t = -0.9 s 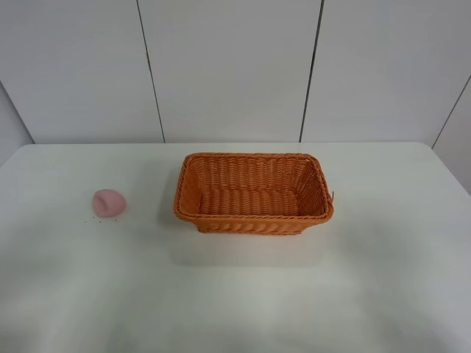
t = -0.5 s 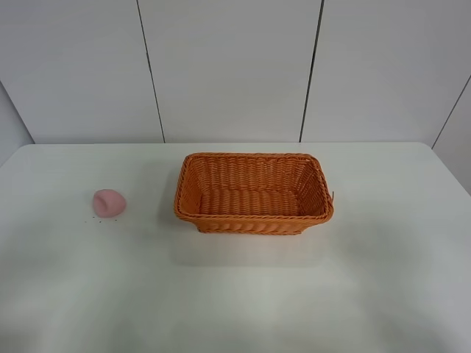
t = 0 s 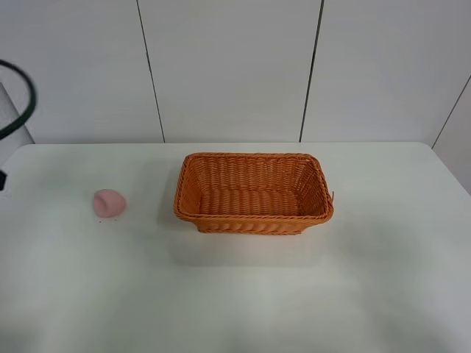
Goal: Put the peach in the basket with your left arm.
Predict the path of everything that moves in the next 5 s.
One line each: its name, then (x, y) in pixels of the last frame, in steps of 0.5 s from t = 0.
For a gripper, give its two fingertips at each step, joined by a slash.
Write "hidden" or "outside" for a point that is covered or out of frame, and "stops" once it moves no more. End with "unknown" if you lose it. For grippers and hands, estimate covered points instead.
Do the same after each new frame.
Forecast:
pink peach: (109, 203) (109, 203) (109, 203) (106, 199) (103, 195) (140, 178) (196, 155) (220, 184) (215, 196) stops
left gripper: outside (51, 168)/(94, 167) (79, 187)/(116, 186) (86, 189)/(111, 190) (93, 191)/(105, 194) (133, 175)/(142, 180) (189, 151)/(198, 156) (209, 180)/(234, 188) (203, 137)/(234, 145) (138, 130)/(168, 135) (82, 140)/(113, 140)

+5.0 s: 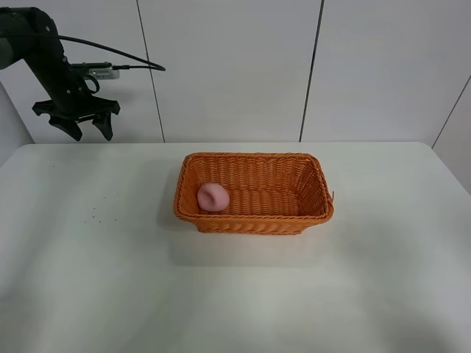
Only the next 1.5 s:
left gripper: (78, 140)/(109, 140) (43, 139)/(75, 138) (0, 185)/(13, 185) outside

